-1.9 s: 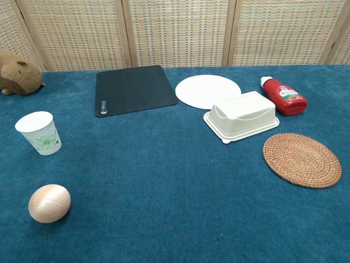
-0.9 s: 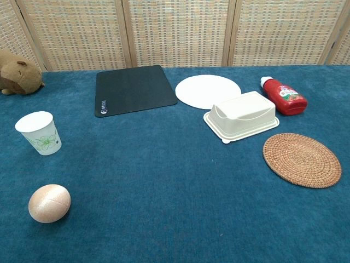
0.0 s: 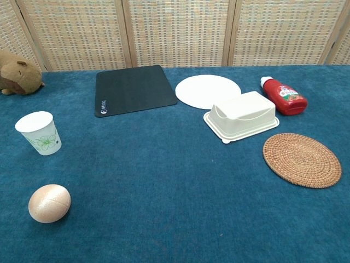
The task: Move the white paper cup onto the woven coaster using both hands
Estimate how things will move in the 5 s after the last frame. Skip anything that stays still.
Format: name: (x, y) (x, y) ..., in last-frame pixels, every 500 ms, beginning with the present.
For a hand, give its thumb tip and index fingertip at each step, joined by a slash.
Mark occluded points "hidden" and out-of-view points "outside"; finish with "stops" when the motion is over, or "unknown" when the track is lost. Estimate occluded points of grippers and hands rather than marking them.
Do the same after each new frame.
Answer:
white paper cup with green floral print: (39, 133) (39, 133) (39, 133) (39, 133) (38, 135) (53, 122) (103, 100) (169, 121) (189, 136) (192, 150) (192, 150)
left robot hand: outside (0, 123)/(17, 72) (11, 137)/(44, 90) (27, 142)/(58, 109) (34, 144)/(52, 121) (49, 129)/(65, 108) (99, 109)/(117, 87) (161, 131)/(181, 108) (181, 146)/(200, 123) (174, 160)/(201, 130) (137, 120)/(169, 68)

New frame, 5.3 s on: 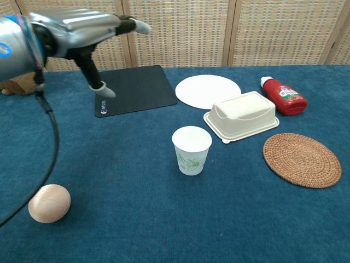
right robot hand: outside outside outside (339, 139)/(302, 56) (269, 140)/(233, 63) (229, 155)/(198, 88) (212, 163)/(185, 106) (201, 165)/(176, 114) (197, 169)/(175, 125) (197, 172)/(180, 135) (199, 172)/(184, 138)

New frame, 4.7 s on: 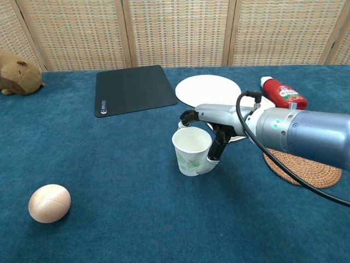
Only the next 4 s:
white paper cup with green floral print: (192, 151) (194, 155) (206, 147) (245, 137) (290, 141) (296, 142) (300, 139) stops
right robot hand: (197, 172)/(180, 135) (200, 173)/(186, 141) (212, 163)/(199, 133) (249, 152)/(237, 123) (294, 156)/(282, 127) (300, 156)/(287, 128) (303, 153)/(291, 124) (317, 155)/(289, 106) (349, 140)/(340, 88)

